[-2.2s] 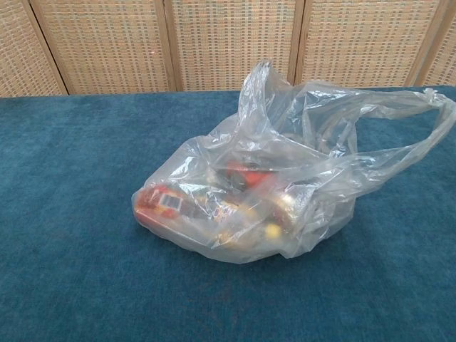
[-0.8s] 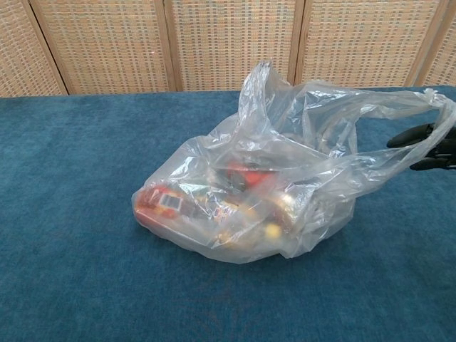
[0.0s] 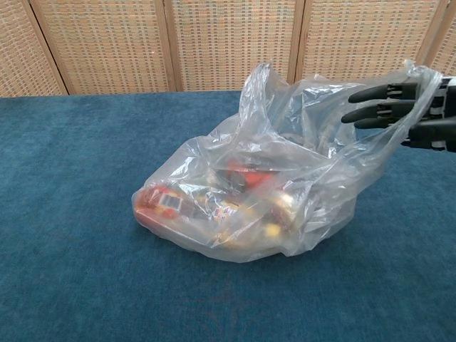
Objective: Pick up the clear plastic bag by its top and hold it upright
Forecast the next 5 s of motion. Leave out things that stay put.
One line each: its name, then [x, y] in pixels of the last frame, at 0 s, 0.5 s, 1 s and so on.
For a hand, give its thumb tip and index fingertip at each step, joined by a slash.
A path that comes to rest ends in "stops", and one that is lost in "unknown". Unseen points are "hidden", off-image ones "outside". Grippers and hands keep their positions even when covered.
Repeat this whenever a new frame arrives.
clear plastic bag with groceries: [265, 171] [265, 169] [264, 168] [264, 166] [265, 164] [265, 164] [265, 163] [266, 162] [266, 157] [264, 151] [262, 148]
left robot hand: outside outside outside outside [70, 56]/[98, 4] [141, 73]/[174, 24] [211, 92]/[244, 56] [243, 96]/[270, 74] [251, 69]/[269, 48] [251, 36]/[268, 14] [245, 26]/[259, 15]
right robot hand: [405, 133]/[349, 100] [394, 42]/[330, 57] [384, 5]/[312, 29] [380, 0]/[302, 10] [384, 0]/[305, 6] [388, 0]/[311, 6] [394, 0]/[320, 5] [402, 0]/[328, 2] [408, 0]/[331, 1] stops

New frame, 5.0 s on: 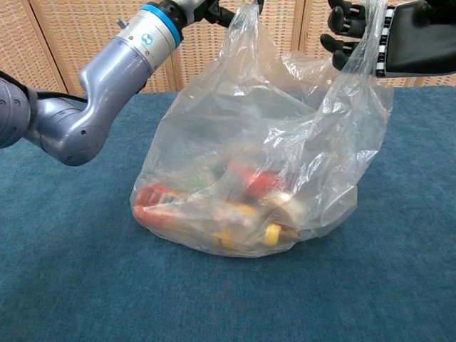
clear plastic bag with groceries: [262, 148] [261, 150] [262, 150] [261, 143] [259, 136] [258, 131] [259, 126] [261, 122] stops
left robot hand: [245, 25]/[258, 15] [209, 36]/[218, 24] [228, 30]/[237, 21] [247, 18]/[256, 11] outside outside outside outside outside outside outside
right robot hand: [410, 0]/[331, 0] [404, 0]/[326, 1] [401, 0]/[325, 4] [404, 0]/[326, 4] [404, 0]/[326, 4] [406, 0]/[329, 2] [405, 0]/[325, 0] [388, 0]/[309, 0] [370, 0]/[294, 0] [360, 0]/[285, 0] [346, 0]/[272, 0]

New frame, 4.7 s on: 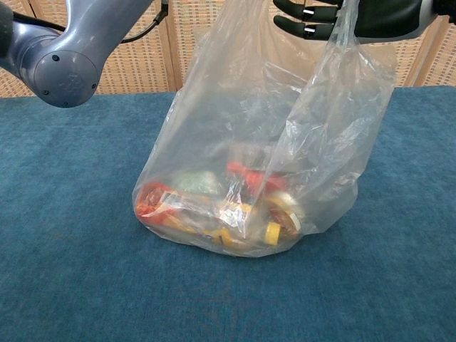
right robot hand: [354, 0]/[279, 0] [341, 0]/[266, 0] [338, 0]/[265, 0] [348, 0]/[278, 0] [345, 0]/[276, 0] [335, 0]/[265, 0] [335, 0]/[263, 0] [334, 0]/[261, 0] [334, 0]/[262, 0] [337, 0]/[268, 0] [338, 0]/[274, 0]

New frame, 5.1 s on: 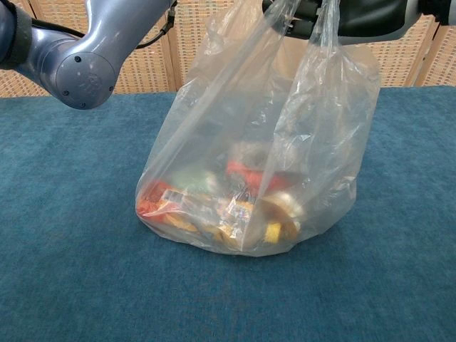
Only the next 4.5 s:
clear plastic bag with groceries: [264, 123] [263, 123] [264, 124] [265, 125] [266, 125] [269, 125] [274, 125] [276, 120] [275, 109] [290, 76]
right robot hand: [338, 0]/[275, 0] [338, 0]/[279, 0] [338, 0]/[281, 0] [340, 0]/[286, 0] [341, 0]/[294, 0] [339, 0]/[310, 0] [342, 0]/[338, 0] [346, 0]/[343, 0] outside outside

